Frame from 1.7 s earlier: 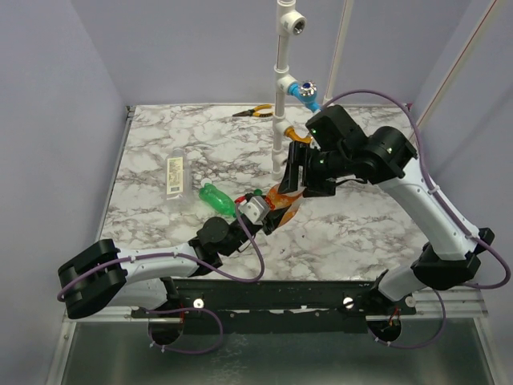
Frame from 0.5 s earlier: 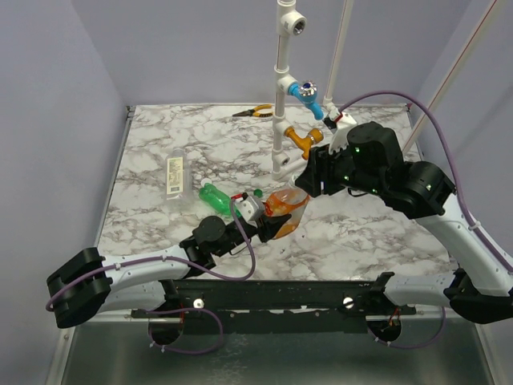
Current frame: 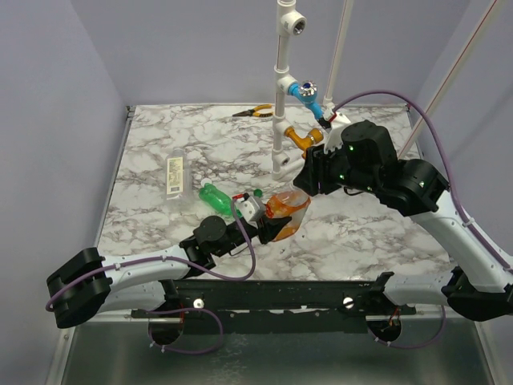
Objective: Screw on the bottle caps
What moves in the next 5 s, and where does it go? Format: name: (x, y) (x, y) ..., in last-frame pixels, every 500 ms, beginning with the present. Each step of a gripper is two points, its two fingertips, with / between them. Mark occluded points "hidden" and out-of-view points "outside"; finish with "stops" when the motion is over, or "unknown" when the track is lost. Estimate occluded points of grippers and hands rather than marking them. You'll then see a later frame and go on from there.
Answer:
orange-labelled plastic bottle: (288, 211) (288, 212) (288, 212) (287, 212) (289, 205) (289, 205) (287, 207) (285, 209) (283, 207) (278, 203) (277, 204)
white bottle cap: (295, 184) hidden hidden hidden (302, 176) hidden hidden (294, 181) (293, 176) (287, 174) (288, 169)
robot's left gripper: (286, 208)/(292, 217) (286, 209)/(292, 218) (286, 210)/(292, 218) (285, 209)/(291, 218) (287, 200)/(294, 209) (287, 198)/(294, 206) (283, 201)/(290, 209) (281, 202)/(288, 210) (279, 201)/(286, 209) stops
robot's right gripper: (295, 180)/(307, 175) (294, 181)/(305, 176) (294, 181)/(303, 178) (294, 182)/(301, 180) (299, 174)/(306, 174) (296, 173)/(301, 174) (297, 176)/(299, 177) (297, 177)/(299, 178) (297, 171)/(299, 172) (301, 169)/(303, 170) (295, 161)/(297, 161)

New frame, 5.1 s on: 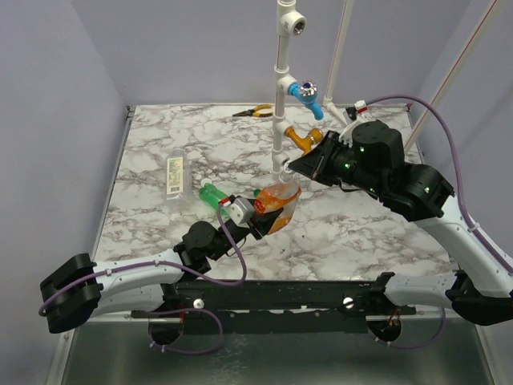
robot's right gripper: (293, 164)/(294, 164) (289, 168)/(290, 168) (289, 169)/(290, 170) (293, 172)/(296, 174) (294, 172)/(298, 174) (291, 170)/(295, 172) (291, 166)/(295, 167) (291, 161)/(295, 162) (288, 160)/(299, 160) (280, 171)/(293, 164) (283, 184)/(295, 176)

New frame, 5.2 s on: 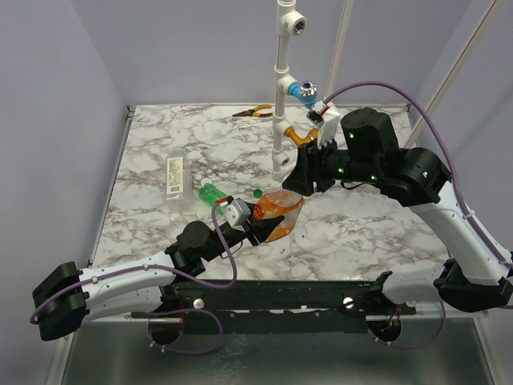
orange-labelled plastic bottle: (280, 213) (279, 210) (280, 203) (278, 196) (276, 191) (276, 191) (275, 190) (274, 194) (274, 201) (278, 207) (279, 208)
robot's left gripper: (278, 207)/(284, 216) (278, 207)/(284, 216) (278, 200)/(285, 208) (274, 190)/(282, 197) (271, 187)/(280, 194) (272, 187)/(281, 193) (273, 185)/(282, 191) (271, 189)/(280, 195) (273, 198)/(280, 206) (277, 203)/(284, 211) (278, 204)/(284, 213)
robot's right gripper: (284, 184)/(294, 177) (286, 181)/(292, 178) (287, 174)/(293, 172) (285, 163)/(292, 164) (283, 159)/(290, 161) (283, 159)/(291, 161) (277, 165)/(290, 168) (279, 166)/(302, 169) (280, 171)/(299, 166) (283, 177)/(296, 171) (282, 179)/(293, 175)

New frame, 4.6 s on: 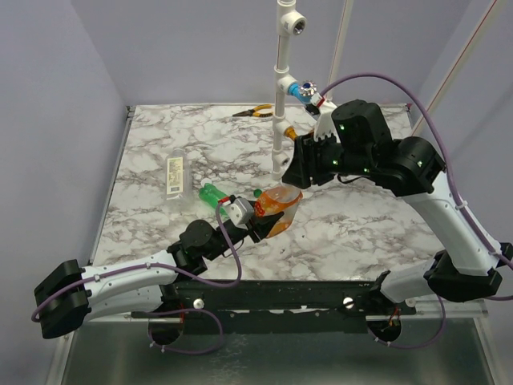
robot's left gripper: (277, 203)/(284, 212) (278, 204)/(284, 213) (278, 204)/(285, 213) (274, 199)/(282, 207) (271, 195)/(279, 202) (272, 193)/(280, 200) (274, 193)/(282, 201) (278, 198)/(286, 206) (283, 203)/(289, 211) stops
robot's right gripper: (283, 178)/(296, 173) (283, 179)/(292, 175) (287, 179)/(293, 176) (285, 174)/(293, 174) (282, 167)/(289, 168) (279, 166)/(291, 168) (279, 171)/(297, 175) (293, 172)/(312, 172) (285, 161)/(303, 156) (270, 169)/(287, 162) (266, 171)/(284, 164)

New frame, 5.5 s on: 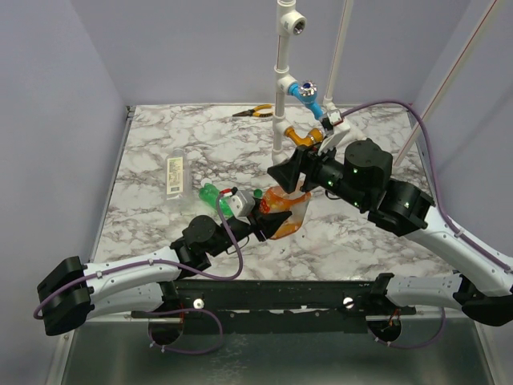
robot's right gripper: (270, 168)/(288, 160) (269, 168)/(287, 160) (268, 169)/(287, 161) (268, 169)/(287, 161) (274, 174)/(293, 166) (279, 176)/(299, 168) (272, 175)/(292, 167) (271, 176)/(292, 167) (272, 176)/(292, 168) (277, 175)/(297, 167) (286, 179)/(306, 172)

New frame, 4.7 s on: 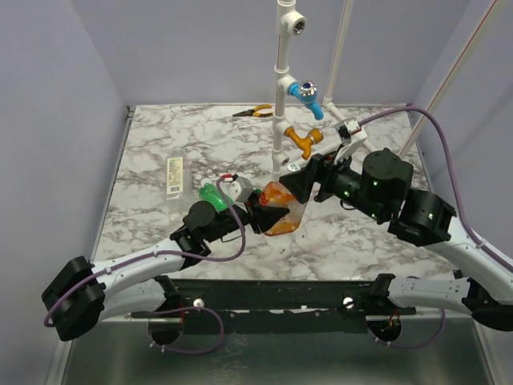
orange-labelled plastic bottle: (282, 205) (280, 207) (280, 215) (280, 217) (279, 214) (277, 206) (277, 205) (279, 218) (280, 232) (279, 236) (278, 237)
robot's left gripper: (283, 200)/(289, 208) (280, 204)/(285, 212) (281, 212)/(284, 221) (280, 214)/(283, 223) (278, 211)/(282, 220) (273, 200)/(281, 207) (275, 201)/(283, 209) (275, 212)/(280, 221) (280, 230)/(282, 240) stops
robot's right gripper: (281, 177)/(301, 169) (284, 178)/(305, 172) (285, 183)/(300, 176) (286, 184)/(295, 180) (285, 181)/(292, 179) (286, 171)/(294, 173) (273, 172)/(298, 178) (288, 182)/(309, 176) (286, 199)/(298, 191) (289, 206)/(298, 197) (290, 209)/(300, 201)

